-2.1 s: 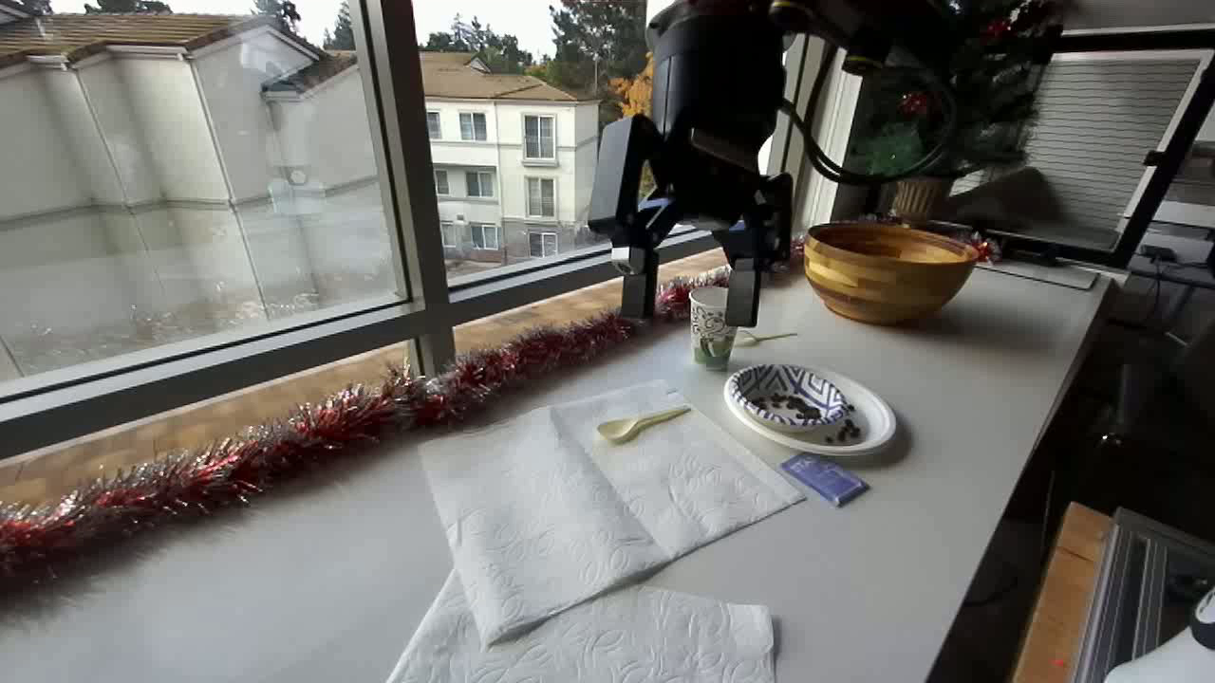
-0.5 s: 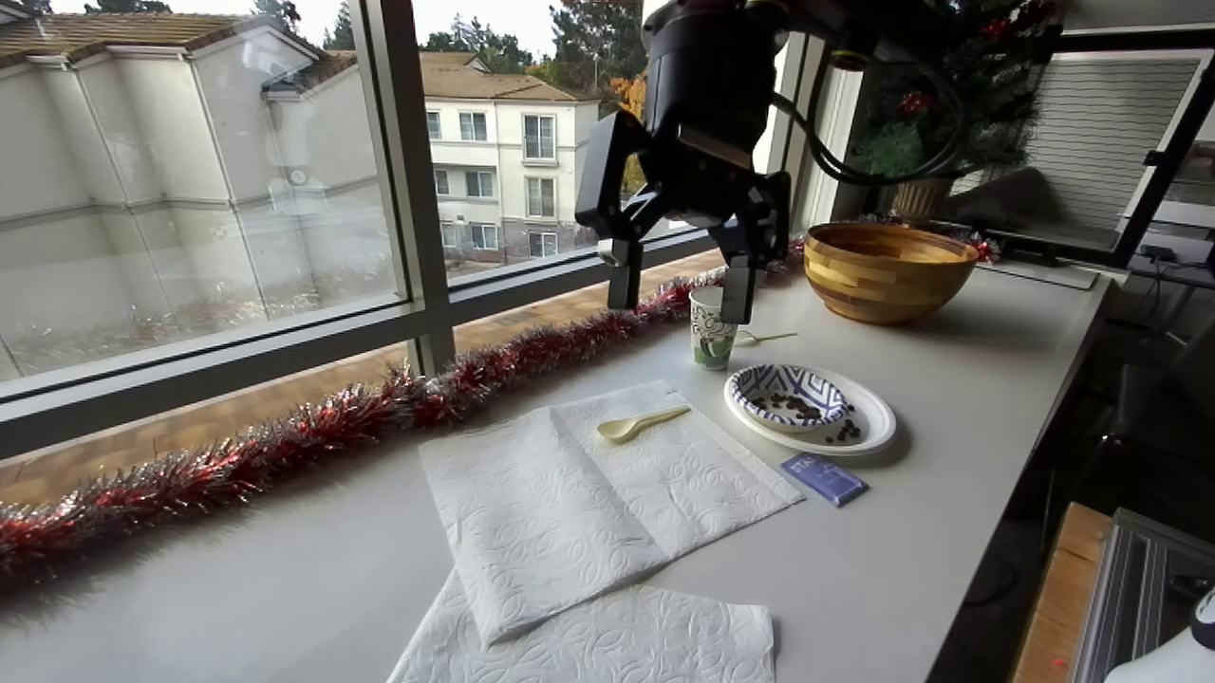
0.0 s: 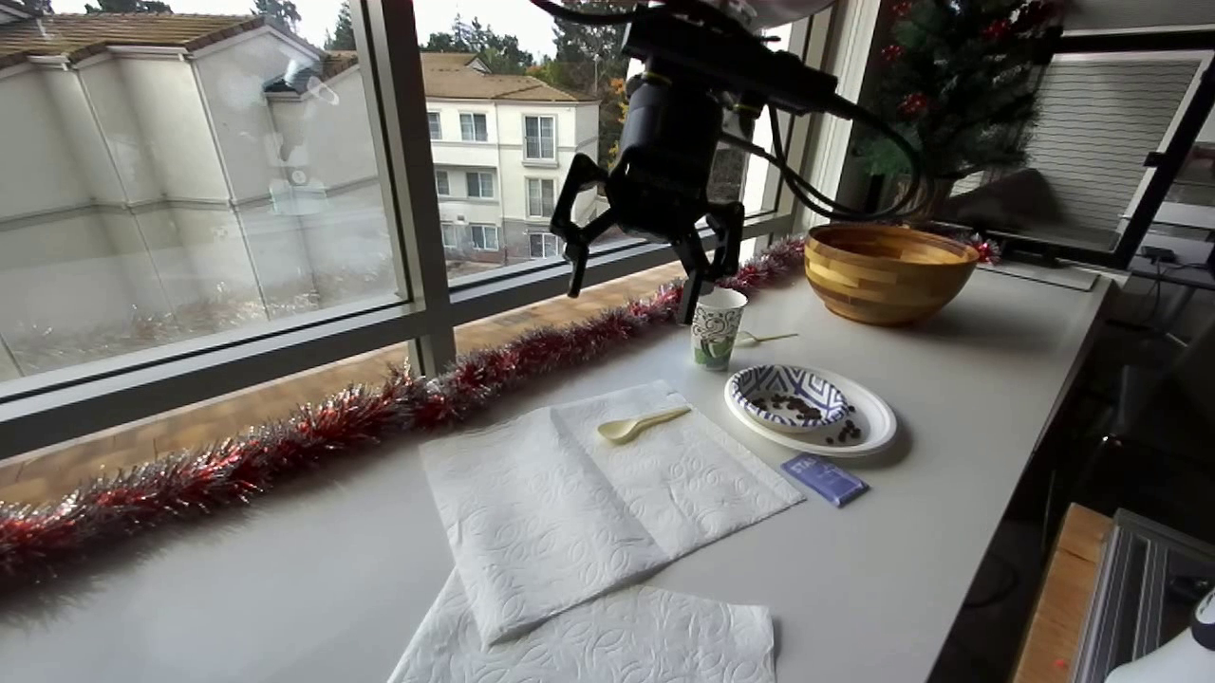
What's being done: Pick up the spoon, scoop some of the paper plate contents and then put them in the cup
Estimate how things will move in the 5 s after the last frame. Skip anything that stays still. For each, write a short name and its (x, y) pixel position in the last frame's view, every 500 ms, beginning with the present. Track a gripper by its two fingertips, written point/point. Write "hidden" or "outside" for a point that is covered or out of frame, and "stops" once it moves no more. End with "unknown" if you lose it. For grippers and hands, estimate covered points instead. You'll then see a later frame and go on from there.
pale yellow plastic spoon: (638, 425) (638, 425) (638, 425) (638, 425) (638, 425) (638, 425) (638, 425) (638, 425) (636, 417) (656, 400) (703, 378)
gripper: (682, 322)/(581, 298) (672, 356)/(593, 320) (670, 372)/(619, 331) (660, 402)/(624, 358) (658, 405)/(622, 362) (669, 418)/(631, 378) (656, 421)/(633, 398) (658, 425)/(633, 401) (650, 424)/(640, 415) (647, 383)/(641, 378) (706, 378)/(699, 373)

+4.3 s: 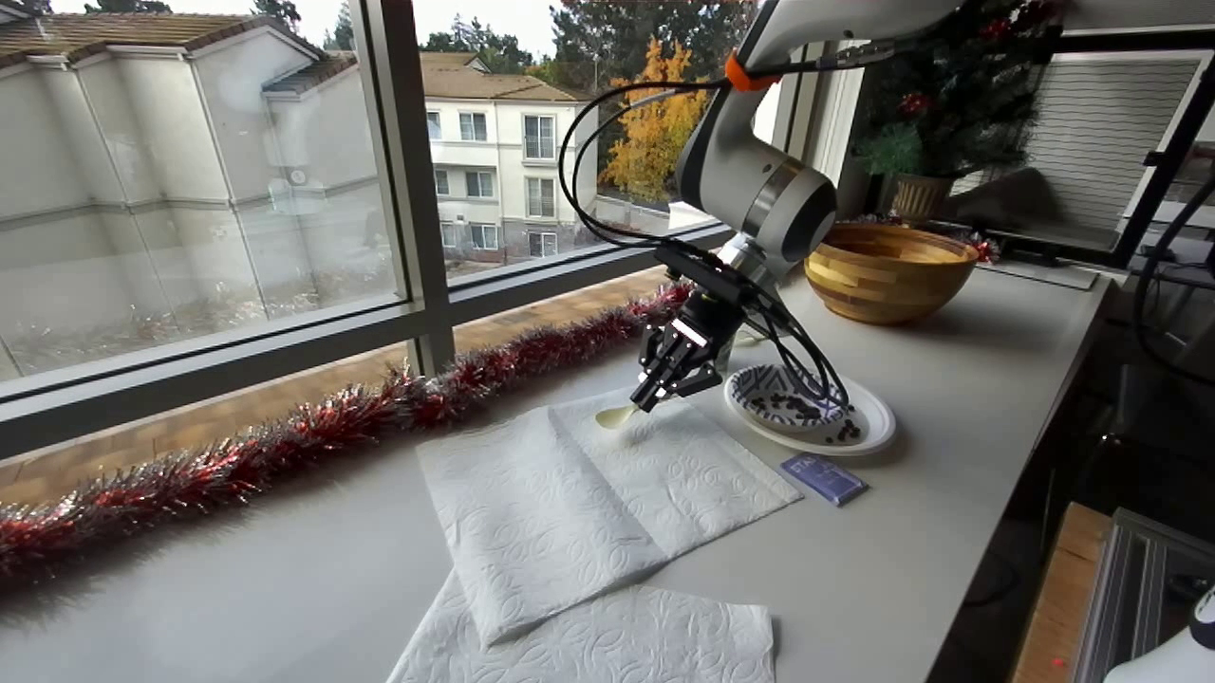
pale yellow plastic spoon: (634, 410) (681, 388) (729, 366) (774, 345) (788, 349) (800, 369) (803, 379) (799, 384) (796, 387) (792, 387) (785, 386)
gripper: (646, 412)/(640, 407) (670, 372)/(663, 367) (743, 371)/(734, 367) (789, 340)/(781, 336) (803, 343)/(796, 339) (815, 361)/(809, 357) (818, 372)/(812, 369) (807, 380)/(802, 378) (807, 380)/(801, 378) (802, 381)/(796, 378) (793, 381)/(788, 379)

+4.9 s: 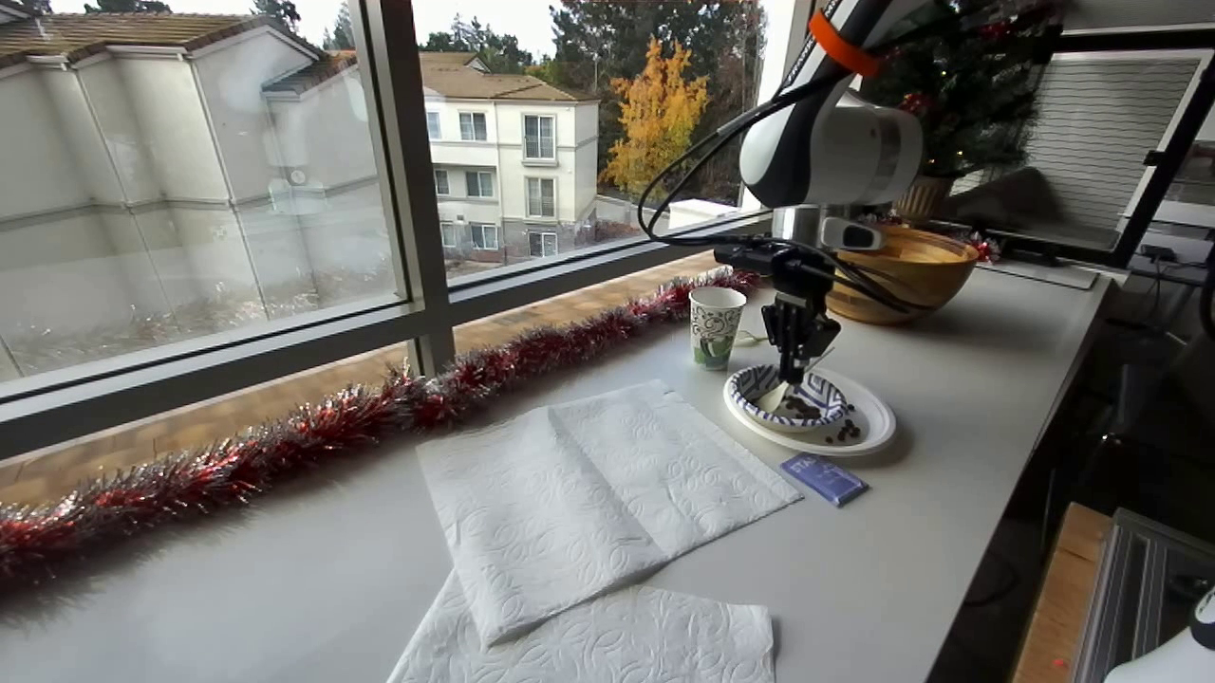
pale yellow plastic spoon: (786, 385) (780, 388) (775, 391) (768, 393) (763, 394) (761, 392) (761, 391) (758, 372) (753, 329) (748, 291) (743, 274)
patterned paper bowl: (790, 400) (783, 400) (777, 400) (770, 401) (764, 402) stops
white paper plate: (811, 412) (805, 412) (799, 412) (794, 412) (788, 412) stops
small portion of dark beans: (761, 404) (754, 405) (747, 406) (740, 406) (734, 406) (731, 406) (729, 403) (728, 385) (722, 343) (715, 301) (710, 280)
gripper: (795, 381)/(789, 379) (783, 383)/(777, 380) (781, 388)/(775, 385) (775, 394)/(768, 390) (770, 395)/(763, 392) (765, 397)/(758, 394) (763, 395)/(756, 391) (767, 379)/(760, 376) (761, 330)/(755, 328) (756, 289)/(752, 287) (753, 270)/(751, 267)

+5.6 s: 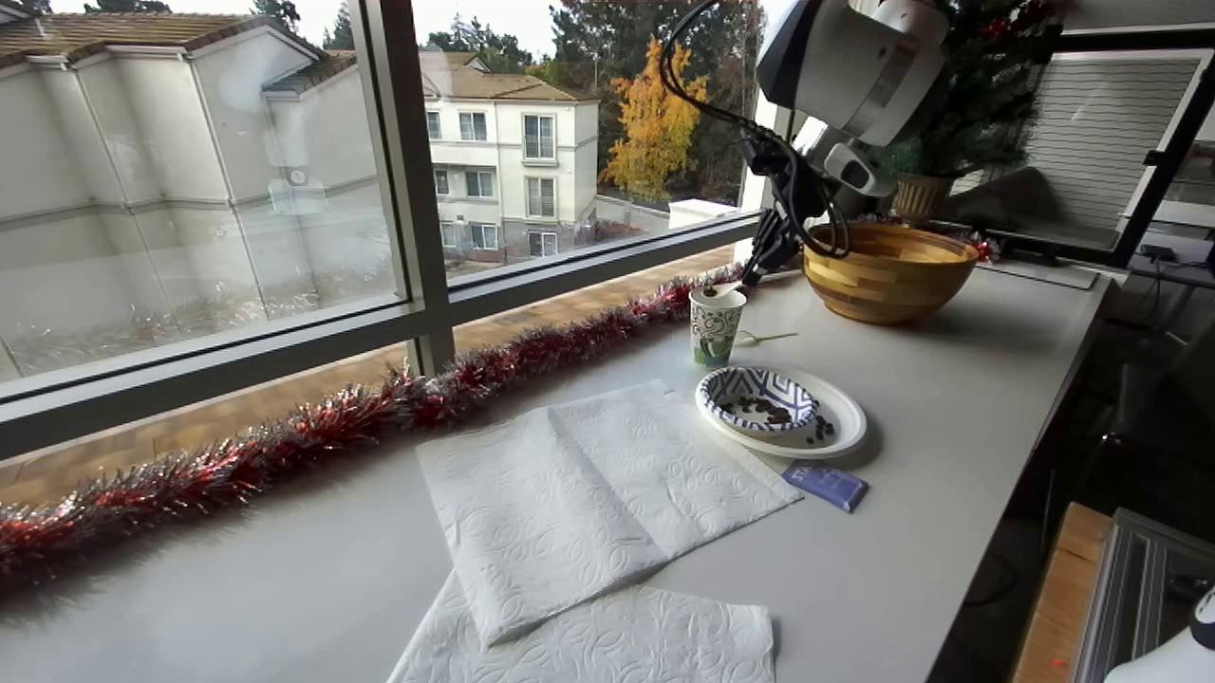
pale yellow plastic spoon: (737, 286) (738, 292) (737, 288) (737, 281) (725, 271) (730, 231) (655, 236) (636, 288) (641, 340) (629, 377) (593, 394)
gripper: (749, 284)/(748, 280) (752, 289)/(750, 284) (748, 281)/(746, 276) (751, 275)/(748, 269) (733, 265)/(730, 258) (743, 228)/(740, 221) (666, 229)/(663, 221) (627, 273)/(623, 266) (662, 342)/(656, 337) (651, 375)/(646, 370) (601, 394)/(600, 390)

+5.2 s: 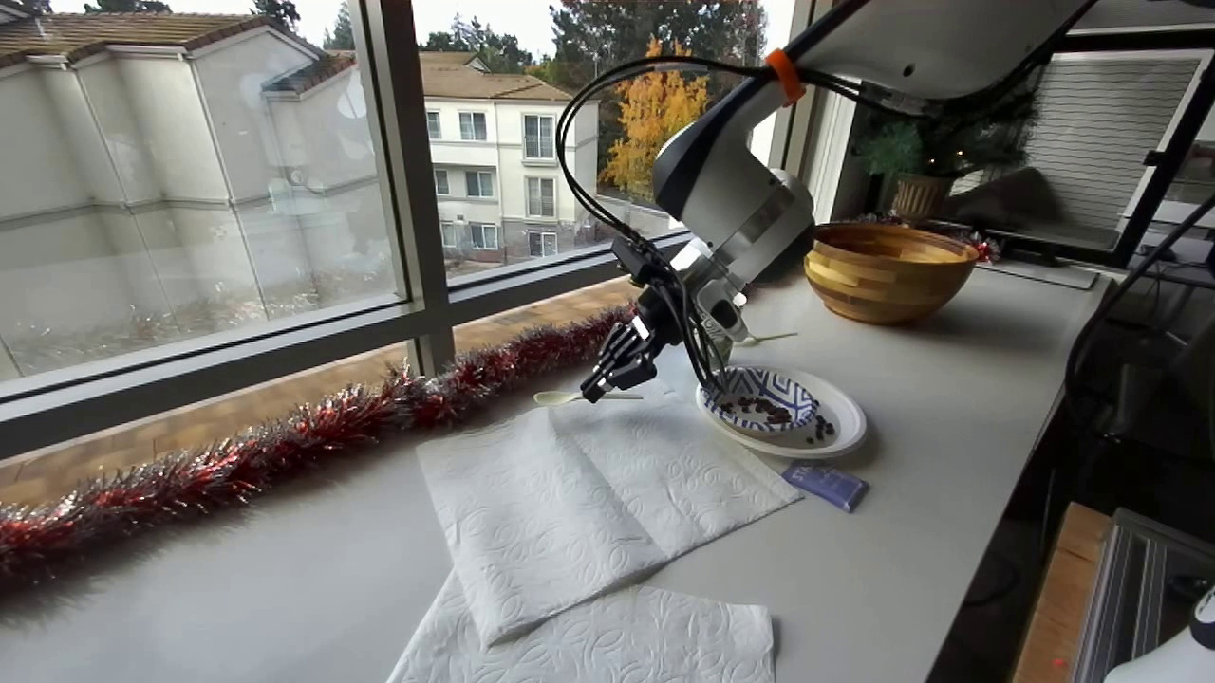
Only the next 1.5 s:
gripper: (589, 398)/(587, 394) (587, 414)/(582, 406) (607, 386)/(582, 355) (660, 349)/(608, 308)

